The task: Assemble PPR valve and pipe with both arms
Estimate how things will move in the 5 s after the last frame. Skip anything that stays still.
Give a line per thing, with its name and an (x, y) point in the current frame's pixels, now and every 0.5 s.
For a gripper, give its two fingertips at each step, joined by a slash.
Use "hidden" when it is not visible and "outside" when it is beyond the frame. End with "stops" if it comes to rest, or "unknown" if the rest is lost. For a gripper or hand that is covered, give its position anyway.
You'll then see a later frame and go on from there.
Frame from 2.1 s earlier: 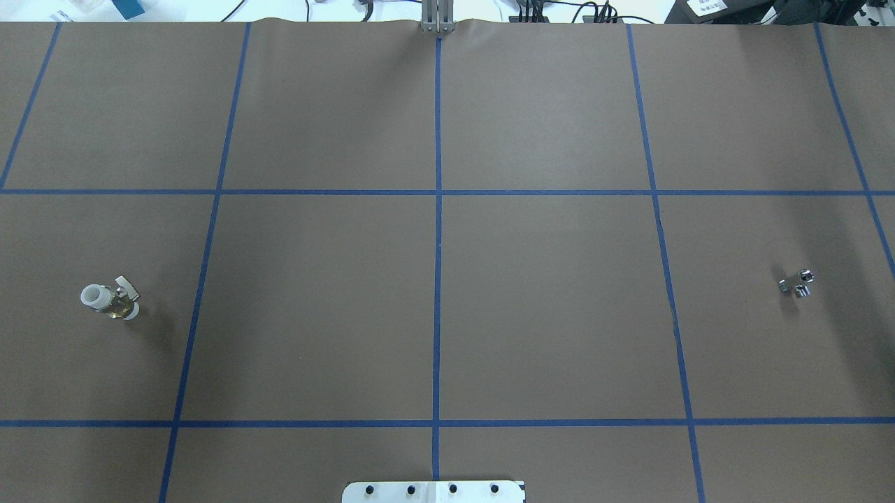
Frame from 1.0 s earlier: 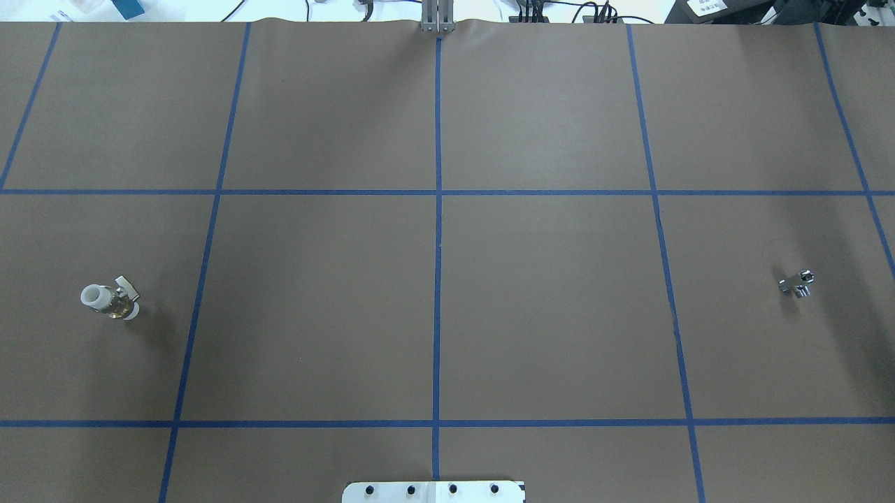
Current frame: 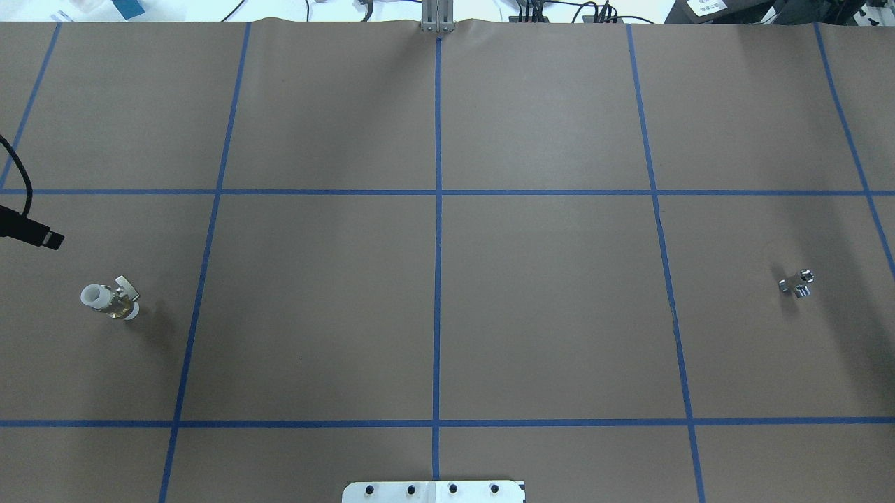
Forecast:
white and brass PPR valve: (112, 299) (112, 299) (112, 299) (112, 299) (112, 299) (112, 299) (149, 291) (227, 275) (336, 275) (424, 268) (431, 267)
robot's left gripper: (11, 225)/(58, 244) (56, 264)/(103, 283) (70, 288)/(116, 307) (76, 293)/(122, 312) (87, 289)/(129, 307) (99, 296)/(122, 306) (111, 291)/(134, 299) (202, 266)/(227, 269) (340, 281)/(368, 280) (415, 266)/(441, 261) (418, 264)/(444, 259)

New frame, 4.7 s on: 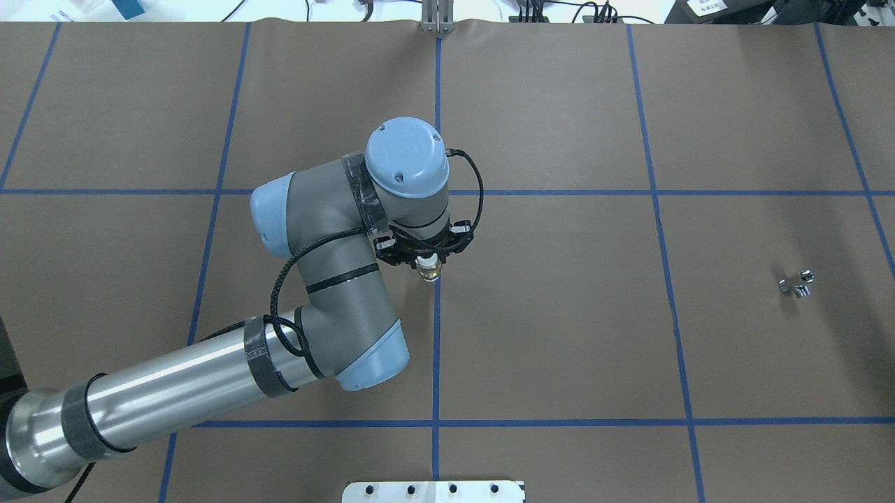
robot's left gripper: (417, 263)/(443, 259) (419, 265)/(444, 261) (422, 273)/(449, 268) (422, 278)/(457, 273) (418, 270)/(476, 260) (287, 269)/(355, 274) (134, 244)/(198, 270) (82, 236)/(141, 267) (83, 236)/(142, 266) stops
robot's right gripper: outside outside outside outside outside outside (870, 212)/outside (805, 254)/(857, 254) (787, 273)/(839, 271) (781, 280)/(827, 278) (787, 281)/(805, 281)

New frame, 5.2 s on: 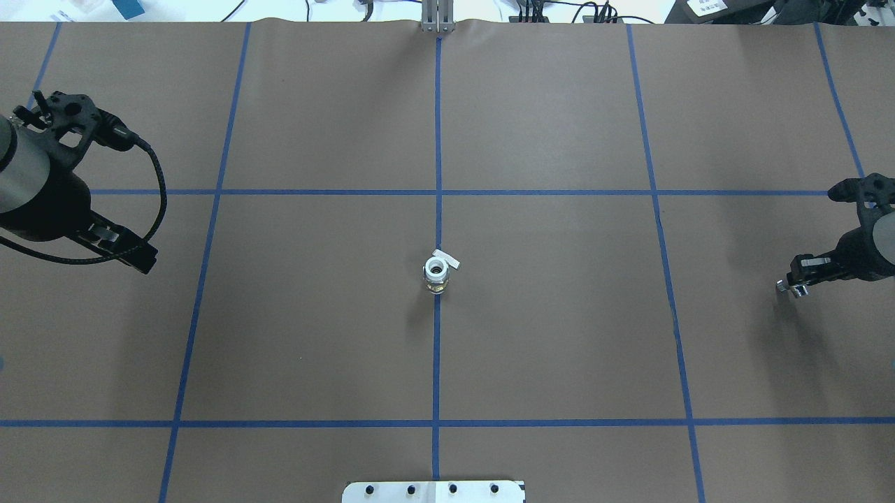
small chrome pipe fitting: (794, 284) (765, 263) (712, 227) (625, 230) (538, 234) (454, 238) hidden hidden hidden hidden hidden
robot's left gripper: (88, 238)/(149, 266) (48, 226)/(113, 251) outside outside outside outside stops
robot's right gripper: (786, 280)/(800, 280) (759, 260)/(774, 261) (707, 221)/(723, 224) (619, 211)/(636, 217) (533, 217)/(550, 225) (447, 230)/(464, 239) (402, 248)/(418, 256) (415, 249)/(430, 256) (429, 253)/(444, 260) stops

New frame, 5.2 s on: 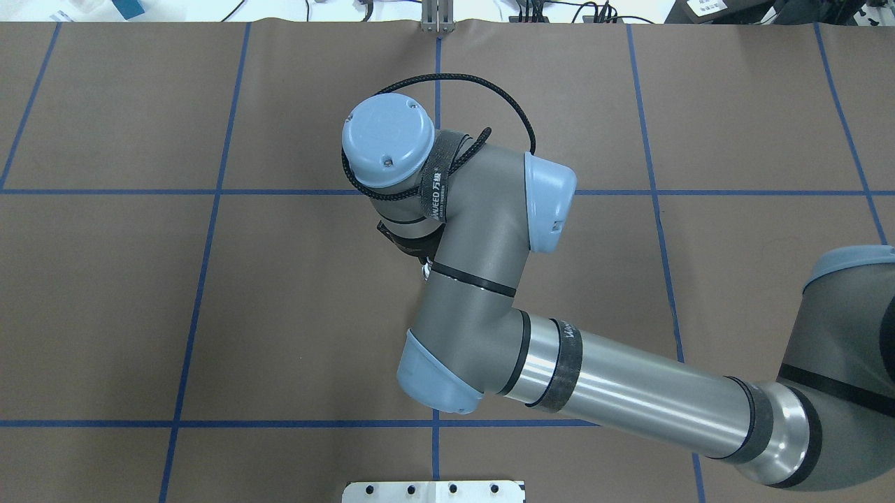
robot's right gripper: (426, 260)/(441, 267) (426, 261)/(441, 268) (425, 258)/(440, 264) (425, 257)/(441, 263) (425, 257)/(440, 263) (423, 257)/(442, 265) (408, 248)/(457, 269) (419, 193)/(477, 217) (537, 122)/(599, 138) (711, 119)/(775, 117) (881, 155)/outside

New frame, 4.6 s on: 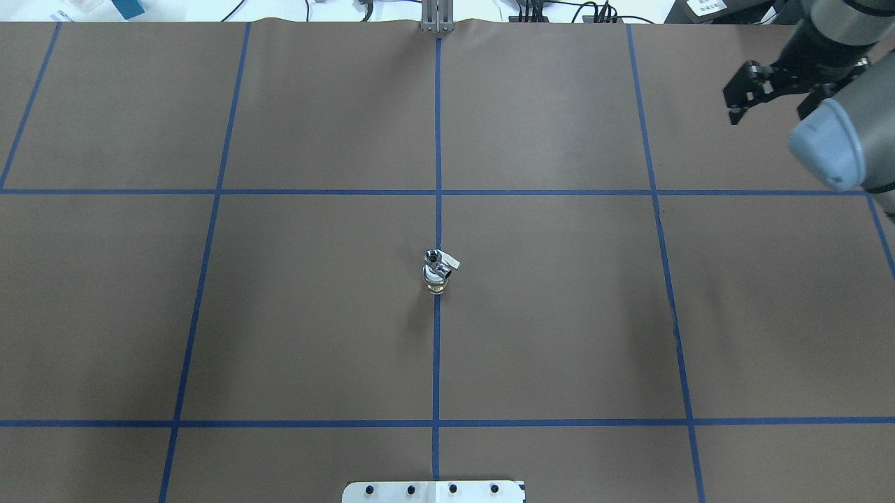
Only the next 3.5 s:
robot's right gripper: (729, 121)/(793, 118) outside outside outside outside outside outside outside

